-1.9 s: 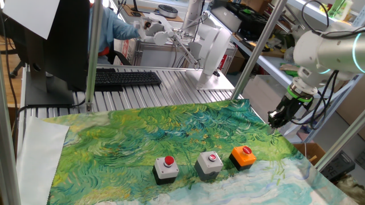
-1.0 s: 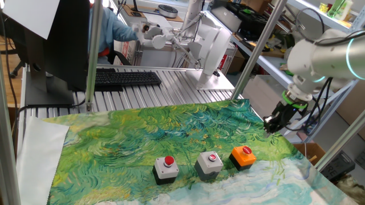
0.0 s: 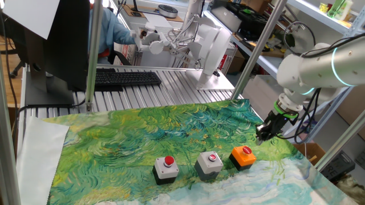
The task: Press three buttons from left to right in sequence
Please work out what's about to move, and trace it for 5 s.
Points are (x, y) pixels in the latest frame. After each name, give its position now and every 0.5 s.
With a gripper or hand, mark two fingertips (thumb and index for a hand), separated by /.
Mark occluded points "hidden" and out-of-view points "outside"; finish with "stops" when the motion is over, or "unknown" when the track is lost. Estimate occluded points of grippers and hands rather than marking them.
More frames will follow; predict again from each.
gripper: (256, 144)/(256, 144) (254, 144)/(254, 144) (251, 146)/(251, 146) (249, 147)/(249, 147) (247, 150)/(247, 150) (246, 149)/(246, 149) (249, 146)/(249, 146) (248, 145)/(248, 145) (245, 147)/(245, 147) (246, 146)/(246, 146) (247, 144)/(247, 144)

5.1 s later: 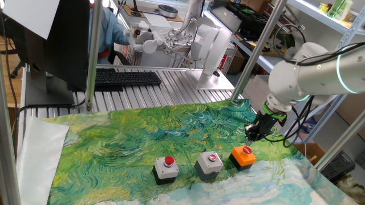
operator's gloved hand: (136, 35)/(135, 30) (136, 33)/(135, 28) (136, 33)/(135, 27) (136, 33)/(135, 27) (136, 33)/(135, 27) (139, 32)/(138, 26) (147, 27)/(145, 22) (149, 26)/(148, 20) (148, 25)/(147, 20) stops

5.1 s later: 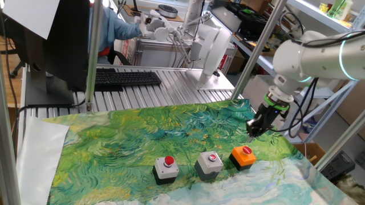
operator's gloved hand: (146, 24)/(145, 18) (143, 23)/(142, 18) (140, 22)/(139, 17) (139, 22)/(138, 17) (137, 23)/(136, 17) (136, 23)/(135, 17) (136, 23)/(135, 17) (140, 23)/(139, 17) (145, 23)/(144, 17) (151, 23)/(149, 17) (151, 23)/(149, 17)
gripper: (245, 141)/(245, 141) (241, 143)/(241, 143) (237, 144)/(237, 144) (233, 148)/(233, 148) stops

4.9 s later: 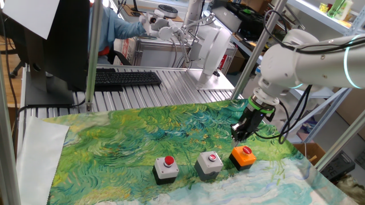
operator's gloved hand: (151, 23)/(149, 17) (151, 23)/(149, 17) (149, 23)/(148, 17) (147, 22)/(146, 17) (146, 22)/(145, 17) (144, 22)/(143, 17) (144, 23)/(142, 17) (143, 24)/(142, 18) (143, 26)/(142, 20) (142, 28)/(141, 22) (142, 29)/(141, 23)
gripper: (233, 146)/(233, 146) (233, 146)/(233, 146) (231, 146)/(231, 146) (228, 147)/(228, 147) (225, 148)/(225, 148) (221, 147)/(221, 147) (220, 148)/(220, 148) (219, 149)/(219, 149) (218, 154)/(218, 154) (216, 155)/(216, 155) (215, 156)/(215, 156)

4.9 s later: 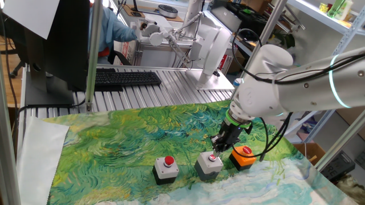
gripper: (215, 156)/(215, 156) (215, 156)/(215, 156) (214, 156)/(214, 156) (214, 156)/(214, 156) (213, 157)/(213, 157) (213, 158)/(213, 158) (212, 158)/(212, 158) (213, 157)/(213, 157) (215, 154)/(215, 154) (213, 153)/(213, 153) (207, 155)/(207, 155)

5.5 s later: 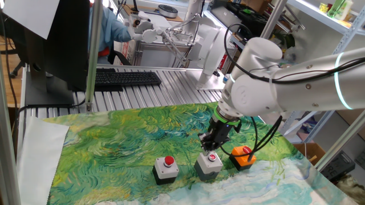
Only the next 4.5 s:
operator's gloved hand: (135, 26)/(134, 20) (134, 25)/(133, 19) (133, 24)/(132, 18) (133, 24)/(132, 18) (133, 24)/(132, 18) (133, 24)/(132, 18) (137, 24)/(136, 18) (148, 25)/(147, 19) (152, 25)/(151, 19) (151, 24)/(150, 18)

